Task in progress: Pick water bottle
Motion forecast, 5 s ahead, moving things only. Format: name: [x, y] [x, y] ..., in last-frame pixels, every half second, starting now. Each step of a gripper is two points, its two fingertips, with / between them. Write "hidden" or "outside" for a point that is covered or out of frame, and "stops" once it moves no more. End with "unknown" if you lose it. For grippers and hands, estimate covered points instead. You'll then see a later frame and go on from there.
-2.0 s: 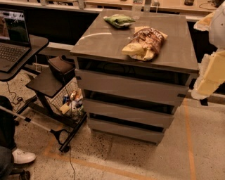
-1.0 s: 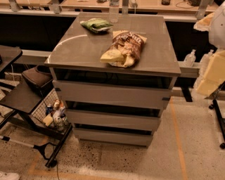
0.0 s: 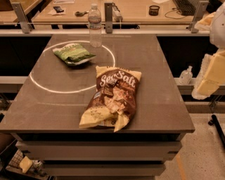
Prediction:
robot gripper: [197, 96]/[196, 27] [188, 82]/[195, 15] [172, 61]/[187, 2] [144, 53]/[168, 7] [121, 54]/[149, 16] [114, 49]/[144, 15] [108, 44]/[139, 13] [100, 40]/[133, 13] [91, 37]/[126, 14] [87, 35]/[119, 14] [87, 33]/[117, 14]

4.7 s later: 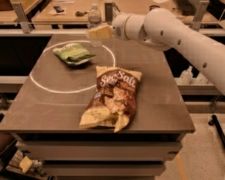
clear plastic water bottle: [95, 26] [95, 26] [95, 26] [95, 26] [95, 26] [91, 26] [88, 25] [87, 25] [86, 26] [90, 19] [96, 12]
robot gripper: [87, 34]/[118, 14] [87, 33]/[117, 14] [84, 31]/[114, 14] [81, 30]/[110, 13] [78, 29]/[107, 13] [78, 27]/[98, 17] [80, 25]/[92, 19] [81, 25]/[89, 20] [80, 25]/[89, 20] [84, 19]/[93, 14] [90, 11]/[99, 8]

